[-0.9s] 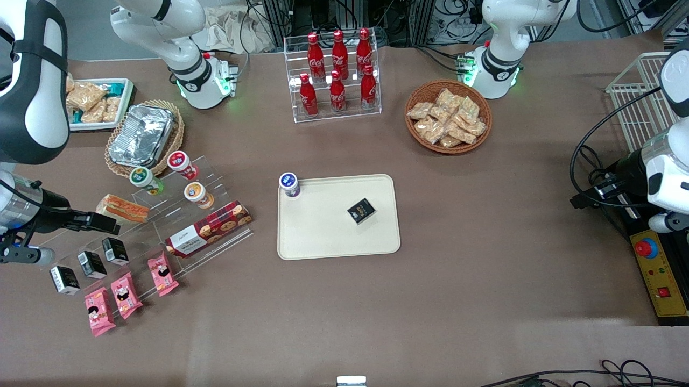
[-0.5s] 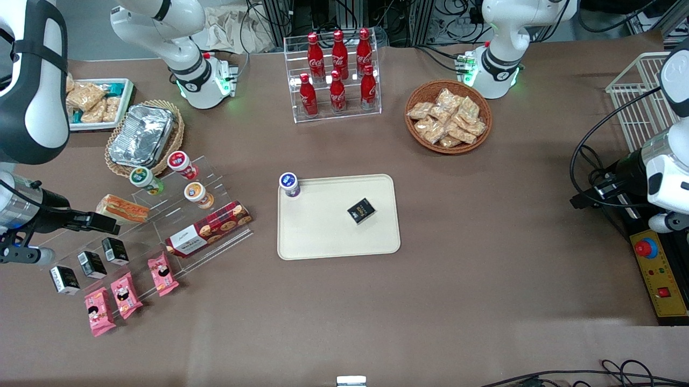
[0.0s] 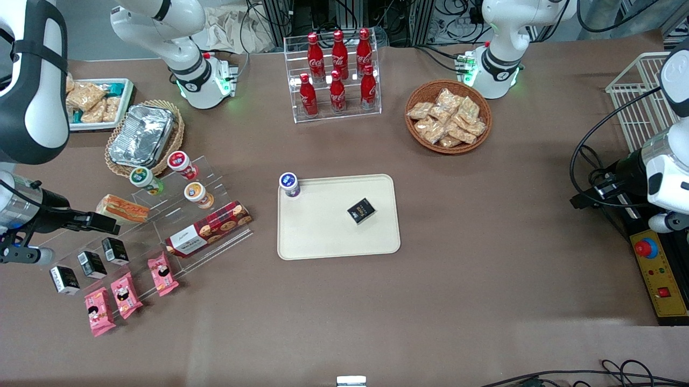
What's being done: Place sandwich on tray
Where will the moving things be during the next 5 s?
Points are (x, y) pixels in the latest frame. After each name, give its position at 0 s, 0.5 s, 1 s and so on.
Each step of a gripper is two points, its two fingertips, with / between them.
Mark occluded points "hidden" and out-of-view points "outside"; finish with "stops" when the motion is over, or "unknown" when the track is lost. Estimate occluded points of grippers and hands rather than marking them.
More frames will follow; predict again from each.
wrapped triangular sandwich: (122, 212) (122, 212) (122, 212) (122, 212) (122, 212) (122, 212) (122, 212) (122, 212) (113, 218) (103, 226) (149, 224)
left gripper: (118, 230)/(116, 223) (103, 215)/(103, 210) (104, 207)/(104, 203) (96, 206)/(96, 202) (99, 214)/(83, 187) (108, 222)/(95, 192) (115, 223)/(105, 193) (115, 218)/(106, 198) (108, 218)/(102, 204) (99, 218)/(97, 211) (144, 208)/(142, 198)

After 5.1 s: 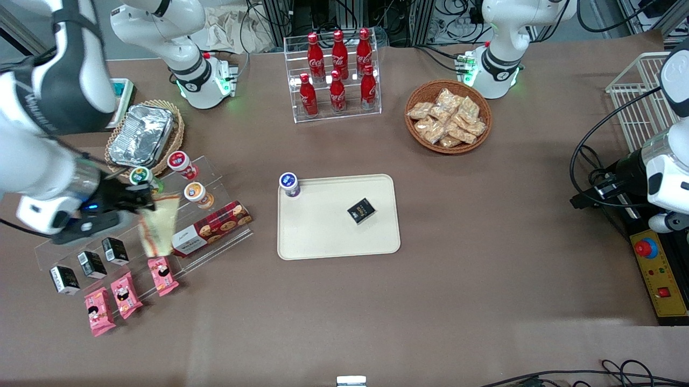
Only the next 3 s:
wrapped triangular sandwich: (158, 224) (237, 231) (305, 233) (318, 239) (326, 237) stops
left gripper: (154, 206)/(151, 195) (223, 226)/(230, 216) (294, 232)/(302, 223) (308, 238)/(316, 229) (320, 236)/(327, 226) (293, 242)/(304, 228) (234, 254)/(252, 234)

